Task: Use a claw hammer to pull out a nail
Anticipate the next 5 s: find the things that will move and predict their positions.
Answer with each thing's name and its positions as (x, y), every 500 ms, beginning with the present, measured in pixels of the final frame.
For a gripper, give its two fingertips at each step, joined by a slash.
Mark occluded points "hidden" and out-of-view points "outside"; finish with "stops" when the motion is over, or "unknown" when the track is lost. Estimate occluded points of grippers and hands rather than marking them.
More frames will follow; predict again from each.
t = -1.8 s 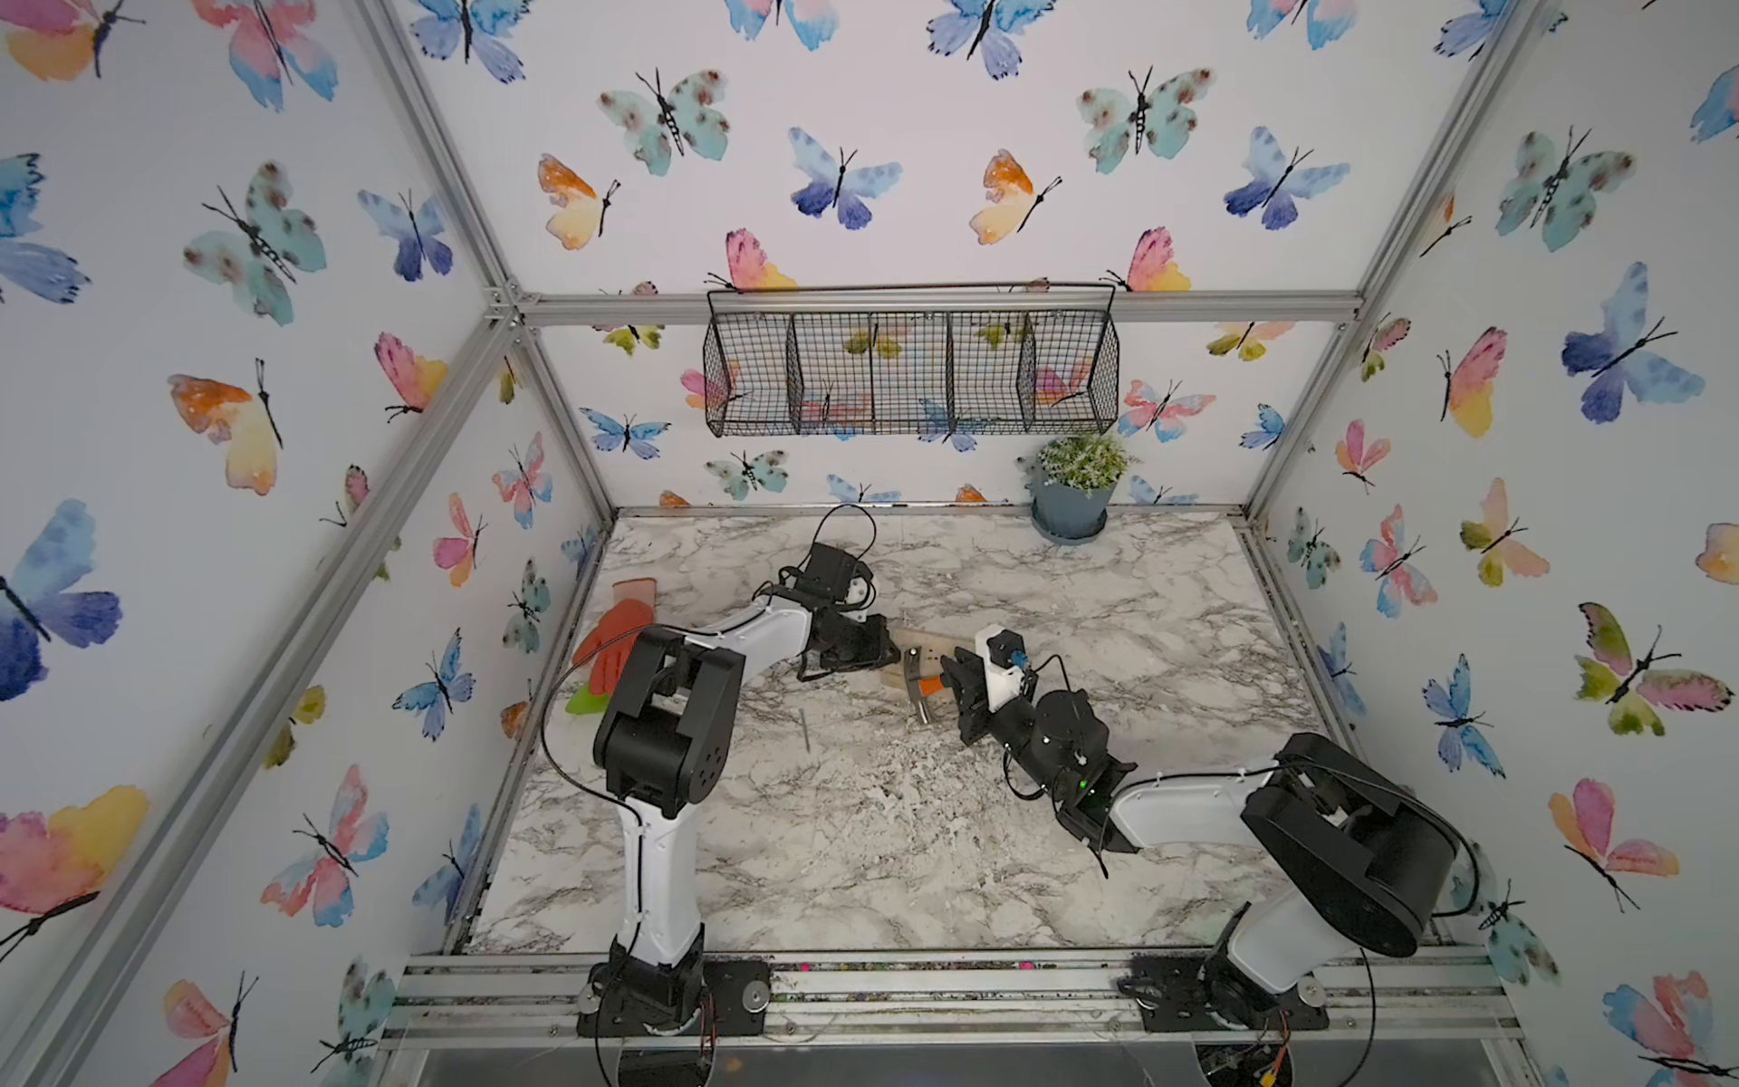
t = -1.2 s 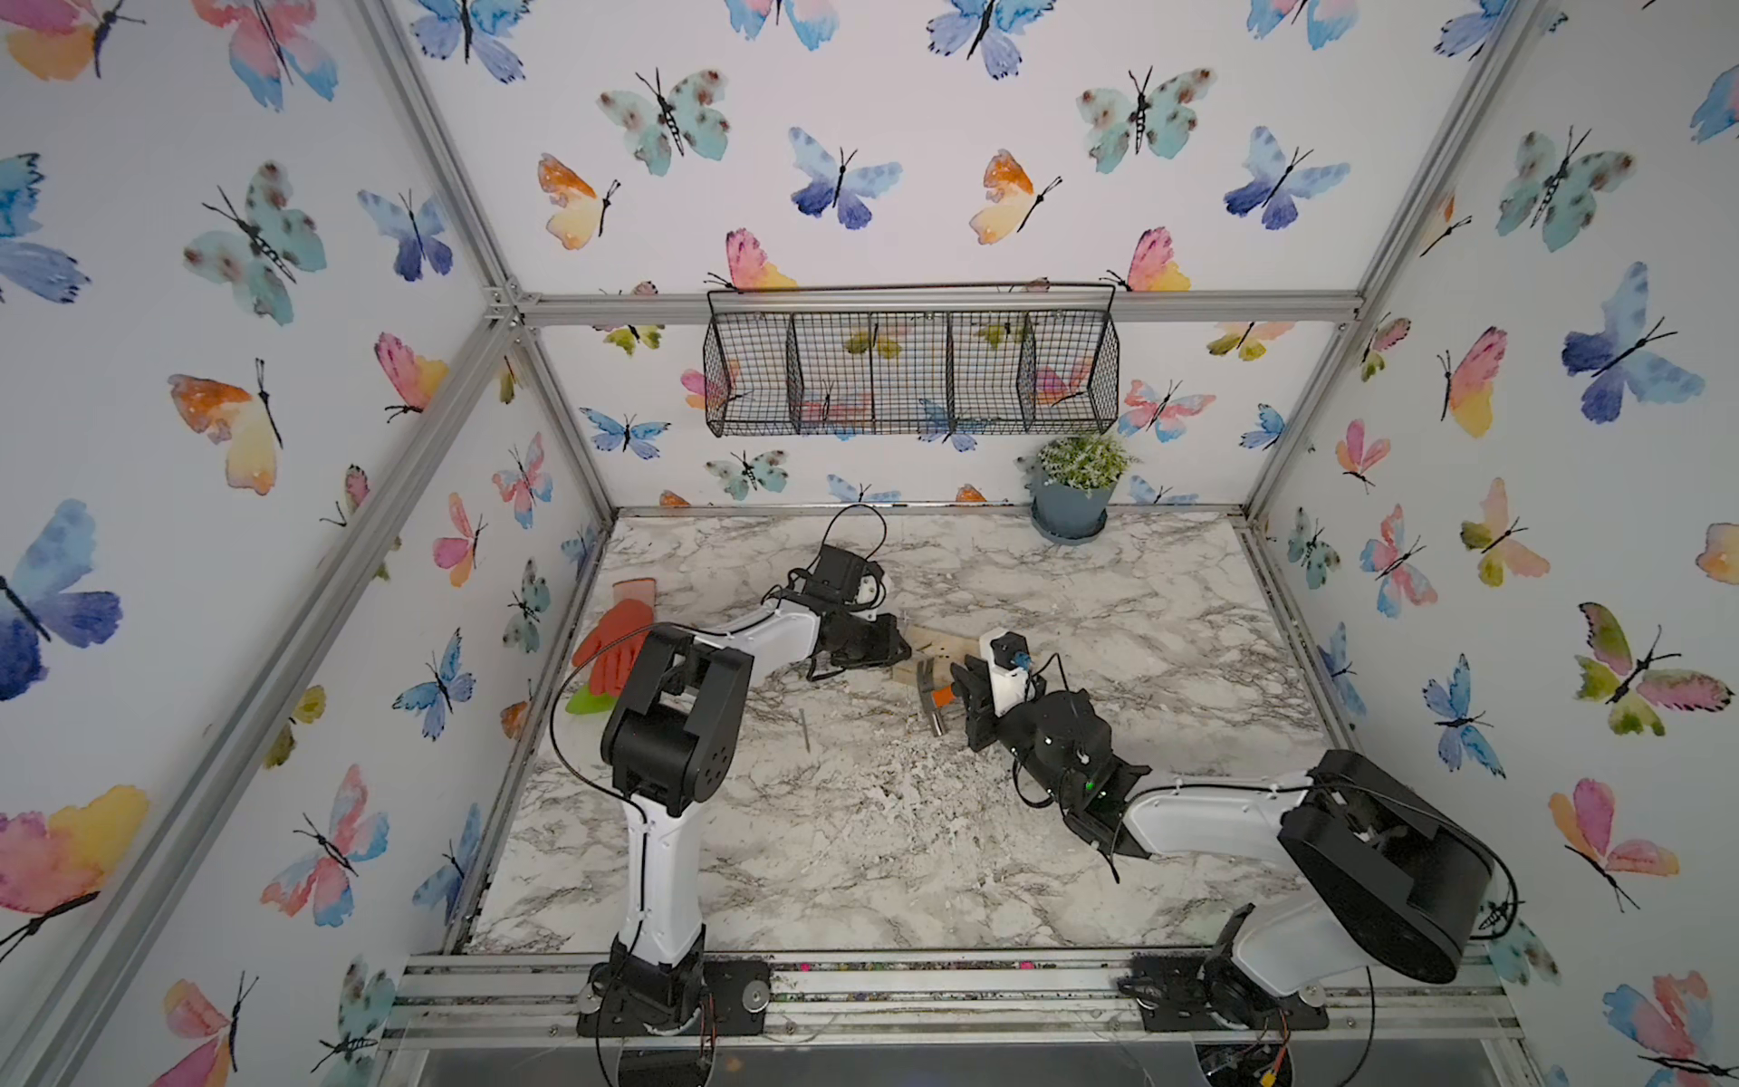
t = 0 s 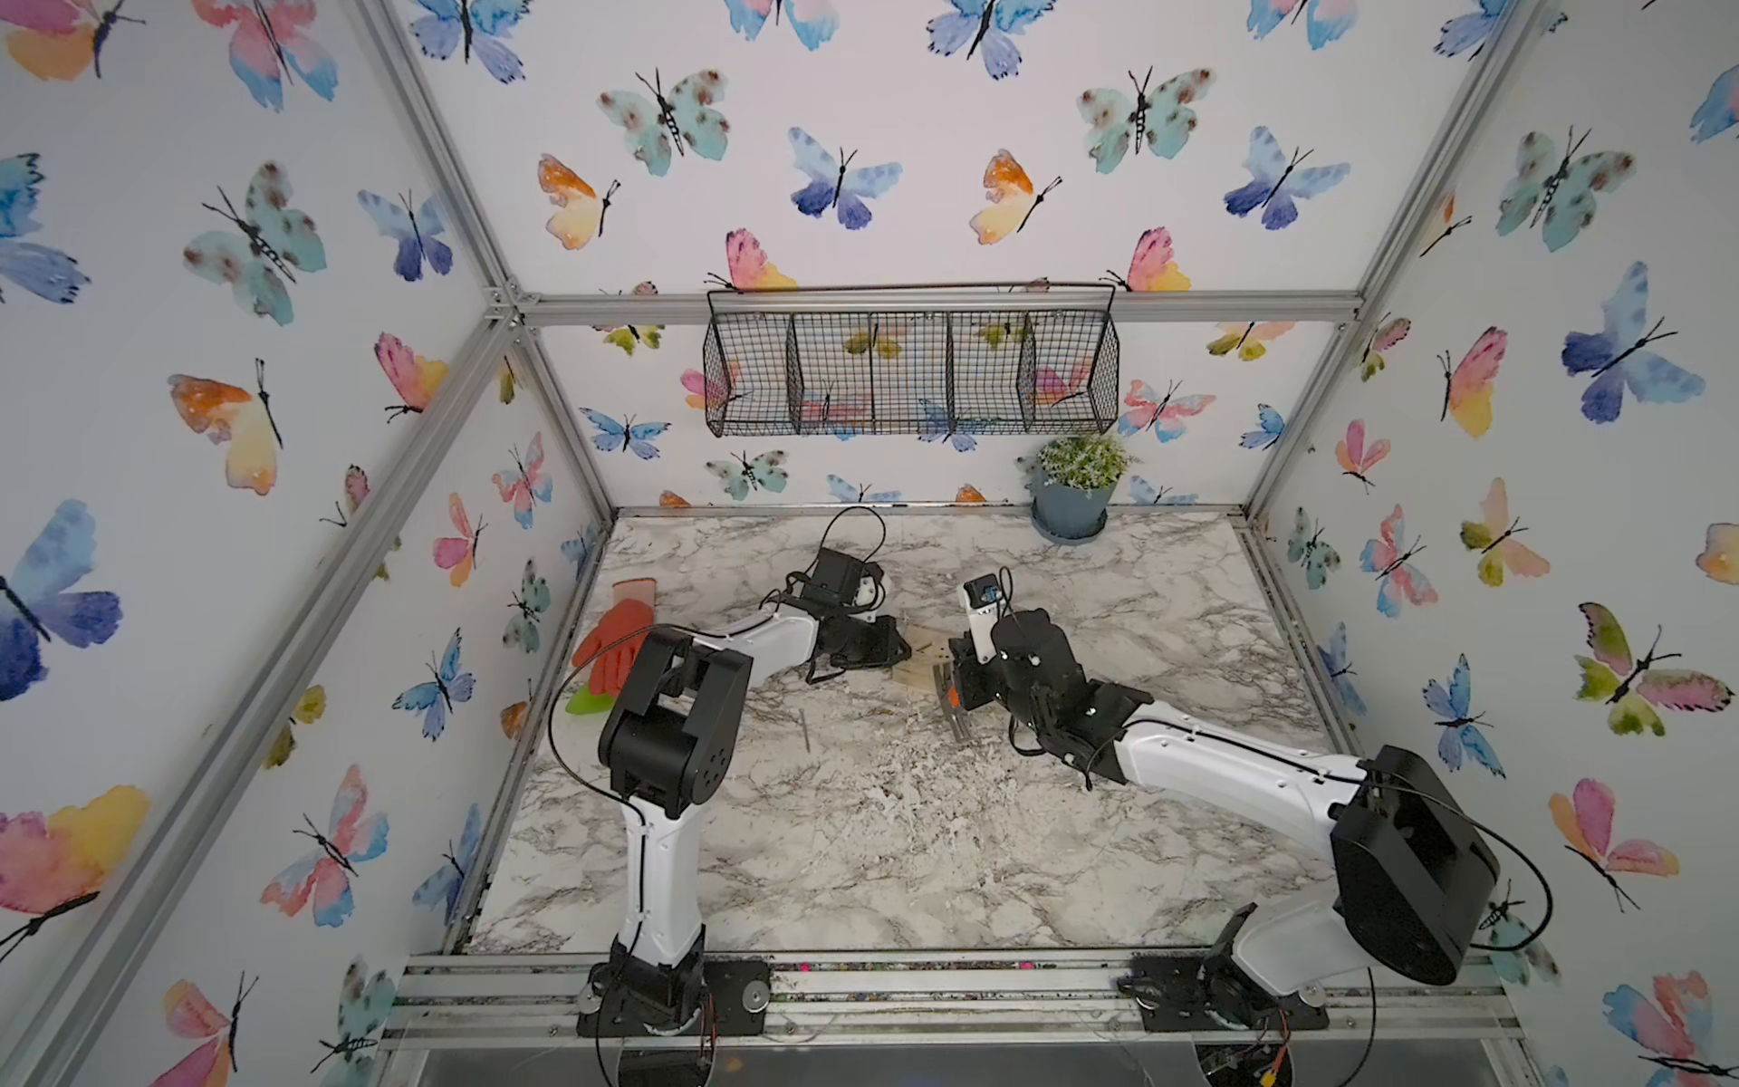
claw hammer with orange and black handle: (965, 674) (954, 669) (951, 655) (956, 641) (967, 636) (1003, 639) (1017, 651) (1012, 655) (997, 651) stops
small metal nail: (940, 666) (927, 655) (924, 644) (927, 628) (935, 617) (962, 617) (976, 636) (964, 647) (940, 646) (927, 663) (924, 658)
robot's left gripper: (894, 672)/(903, 671) (894, 671)/(903, 670) (894, 672)/(903, 671) (894, 672)/(903, 671) (892, 671)/(905, 669) (887, 666)/(907, 665) (874, 664)/(901, 664) (869, 645)/(896, 658) (911, 672)/(931, 694) (917, 665)/(933, 682) (927, 672)/(929, 675)
robot's right gripper: (951, 636)/(962, 632) (941, 621)/(952, 617) (938, 603)/(949, 600) (943, 589)/(954, 585) (958, 585)/(969, 581) (1001, 591)/(1012, 587) (1019, 609)/(1031, 606) (1011, 610)/(1022, 605) (1001, 612)/(1011, 608) stops

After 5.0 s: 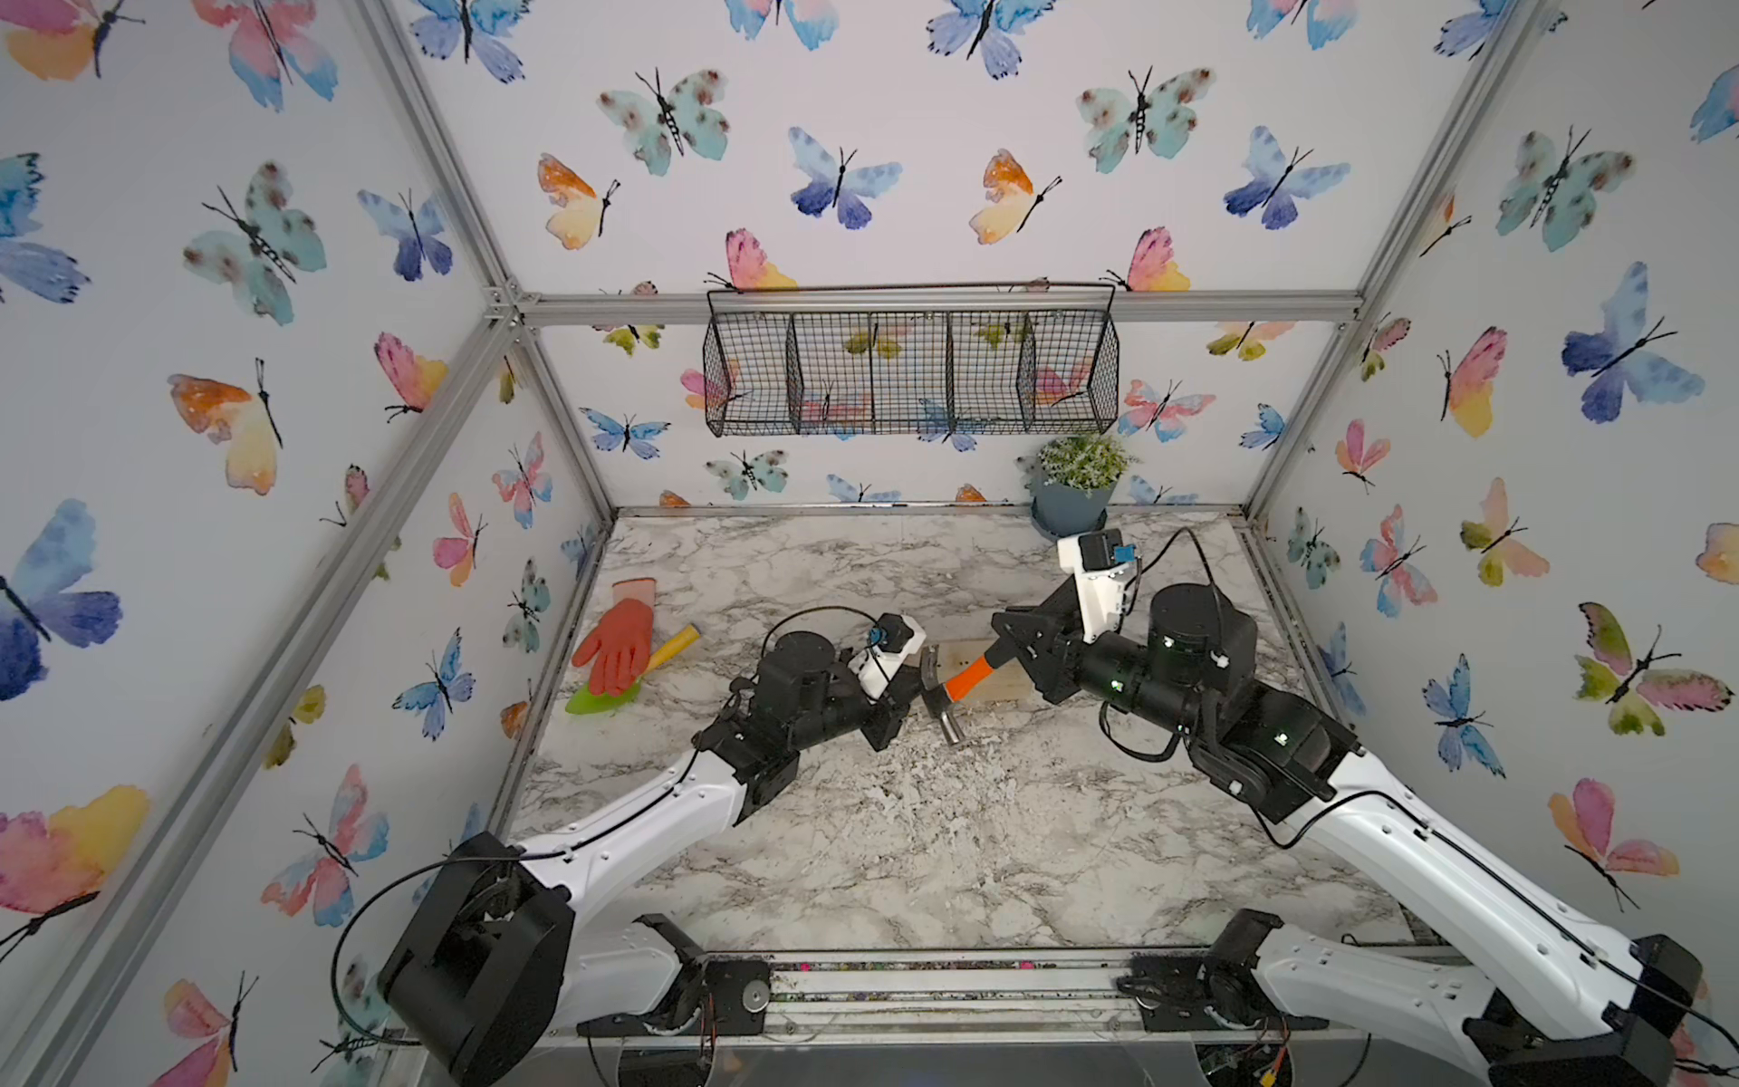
claw hammer with orange and black handle: (989, 660) (989, 660) (982, 660) (979, 671) (985, 672) (989, 677) (989, 683) (1004, 670) (1038, 671) (1046, 703) (1023, 738)
small metal nail: (924, 658) (921, 658) (912, 667) (893, 673) (876, 683) (861, 701) (855, 712) stops
robot's left gripper: (927, 672)/(929, 675) (921, 666)/(923, 669) (907, 659)/(909, 661) (897, 661)/(898, 664) (886, 661)/(888, 663) (860, 701)/(863, 701) (843, 725)/(855, 724) (832, 711)/(848, 709) (810, 671)/(831, 668) (826, 684)/(847, 680) (852, 682)/(872, 680)
robot's right gripper: (994, 620)/(1003, 617) (993, 622)/(1002, 618) (987, 620)/(995, 616) (978, 625)/(986, 621) (984, 627)/(992, 623) (988, 631)/(996, 627) (986, 641)/(995, 637) (992, 633)/(1002, 629) (1045, 613)/(1055, 612) (1054, 659)/(1061, 661) (1039, 691)/(1044, 693)

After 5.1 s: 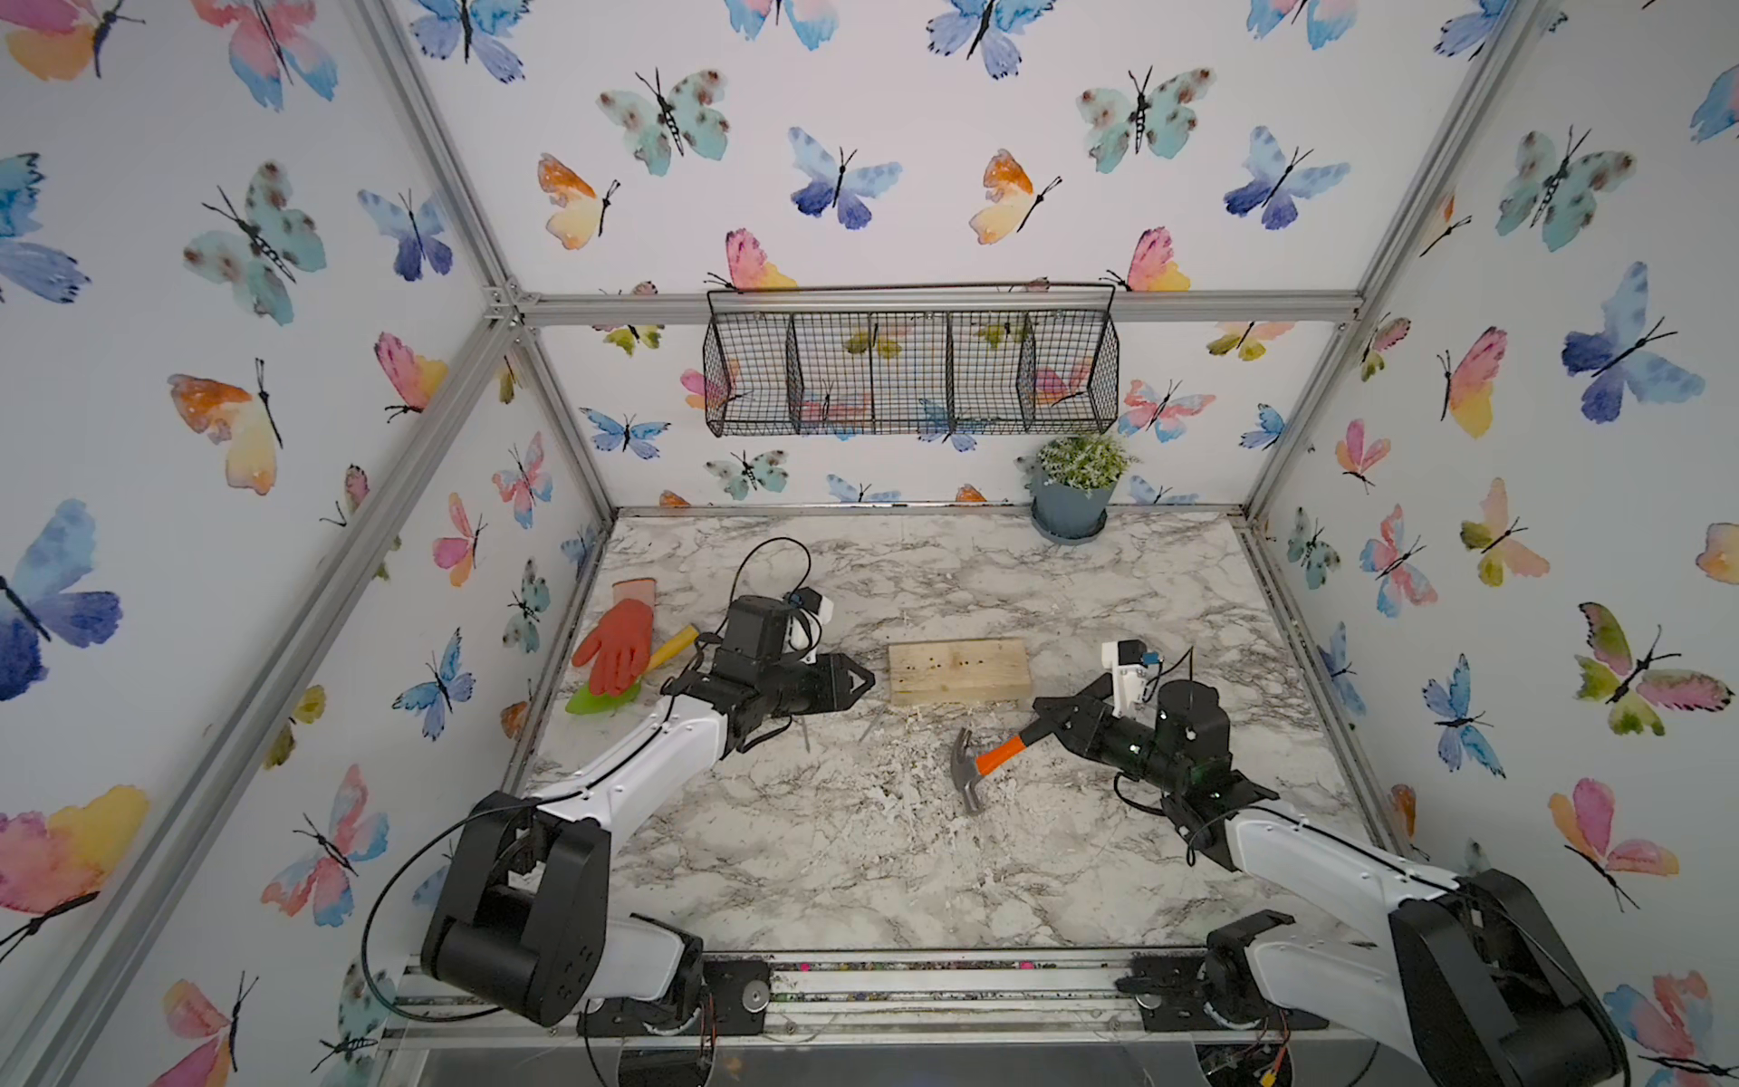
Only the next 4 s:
robot's left gripper: (853, 682)/(873, 680) (855, 683)/(876, 680) (855, 683)/(876, 681) (855, 685)/(875, 682) (843, 678)/(866, 676) (718, 637)/(787, 625) (647, 673)/(718, 659) (658, 690)/(728, 679) (658, 676)/(729, 666)
robot's right gripper: (1037, 700)/(1042, 701) (1033, 703)/(1043, 707) (1053, 703)/(1068, 712) (1074, 713)/(1093, 728) (1086, 680)/(1110, 697) (1134, 609)/(1195, 635) (1170, 647)/(1240, 670) (1148, 663)/(1217, 675) (1146, 654)/(1216, 666)

